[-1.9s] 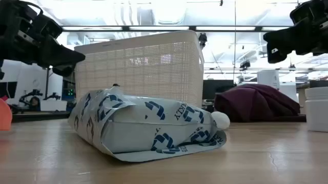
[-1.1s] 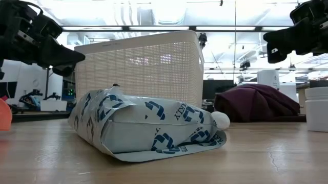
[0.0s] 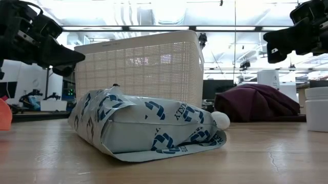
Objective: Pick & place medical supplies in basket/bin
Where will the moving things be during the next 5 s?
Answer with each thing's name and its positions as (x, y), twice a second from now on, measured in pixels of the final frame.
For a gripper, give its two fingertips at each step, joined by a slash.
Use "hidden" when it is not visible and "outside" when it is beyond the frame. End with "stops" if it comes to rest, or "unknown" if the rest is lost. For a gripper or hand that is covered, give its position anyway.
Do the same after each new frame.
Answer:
white plastic jar: (320, 109) (320, 109) (320, 109) (320, 109) (320, 109) (320, 109) (320, 109) (320, 109) (320, 109) (320, 106) (219, 8)
robot's left gripper: (82, 56)/(82, 56) (82, 56)/(82, 56) (82, 56)/(82, 56) (84, 56)/(84, 56) (86, 37)/(86, 37) stops
robot's right gripper: (264, 37)/(264, 37) (264, 34)/(264, 34) (253, 28)/(253, 29) (251, 5)/(246, 19) (268, 10)/(261, 29) (319, 56)/(300, 69) (321, 82)/(303, 86) (323, 96)/(307, 98) (320, 101)/(309, 103) (319, 97)/(313, 100) outside/(224, 0)

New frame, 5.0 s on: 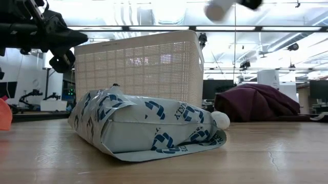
robot's right gripper: outside/(224, 0) (179, 3)/(182, 10) (163, 43)/(166, 46) (170, 79)/(172, 81) (169, 80)/(172, 82) (172, 87)/(173, 89) (174, 97)/(176, 98) (168, 86)/(172, 88) (166, 36)/(171, 43) outside/(202, 12) (220, 38)/(235, 50)

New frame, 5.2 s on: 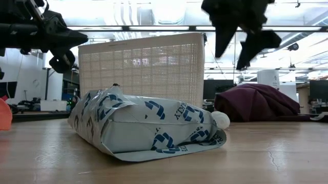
white gauze roll: (219, 121) (221, 120) (222, 118) (208, 91) (184, 46) (165, 10) hidden hidden hidden hidden hidden
robot's right gripper: (218, 59)/(237, 70) (208, 103)/(230, 109) (205, 125)/(223, 127) (212, 102)/(215, 103) outside (167, 20)/(169, 22) (168, 33)/(176, 41) outside outside outside (67, 30)/(99, 68)

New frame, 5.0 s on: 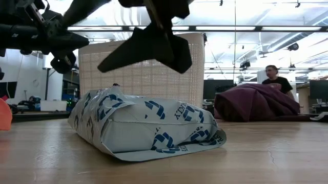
white packet with blue logos: (145, 125) (145, 125) (142, 126) (167, 128) (201, 134) (203, 92) (167, 29) (154, 4) (149, 23) hidden hidden
robot's right gripper: (67, 30)/(99, 68) (82, 55)/(111, 80) (82, 94)/(112, 110) (130, 142)/(145, 144) (167, 153)/(168, 154) (167, 85)/(167, 85) outside outside (149, 8)/(149, 8) (141, 39)/(141, 40) (136, 51)/(137, 52)

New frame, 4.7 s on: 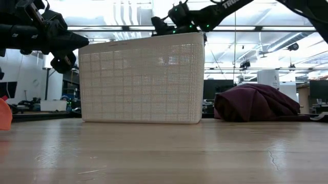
robot's left gripper: (87, 41)/(87, 41) (87, 41)/(87, 41) (87, 41)/(87, 41) (87, 41)/(87, 41) (87, 41)/(87, 41) (87, 41)/(87, 41) (87, 23)/(87, 22) outside outside outside outside
robot's right gripper: (139, 48)/(139, 48) (135, 46)/(137, 49) (138, 46)/(143, 52) (140, 4)/(141, 13) outside (236, 13)/(234, 18) (245, 42)/(244, 43) (242, 47)/(242, 48) (242, 47)/(242, 48) (242, 49)/(242, 50) (242, 55)/(242, 56)

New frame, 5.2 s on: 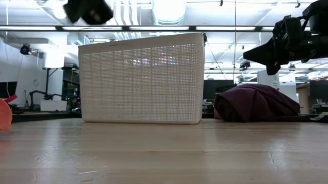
orange plastic item: (3, 114) (3, 114) (3, 119) (26, 78) (104, 26) (153, 2) hidden hidden hidden hidden hidden
robot's left gripper: (76, 14)/outside (23, 74)/outside (8, 126)/outside (7, 112)/outside outside (152, 13)/(154, 11) (154, 67)/(156, 66) (157, 73)/(160, 72) (166, 23)/(170, 16) outside outside
robot's right gripper: (242, 56)/(242, 57) (244, 64)/(243, 65) (243, 64)/(243, 65) (243, 64)/(243, 65) (243, 64)/(243, 65) (244, 64)/(243, 65) (243, 64)/(243, 65) (243, 65)/(243, 66) (242, 61)/(242, 62) (243, 50)/(242, 51) (243, 41)/(243, 43)

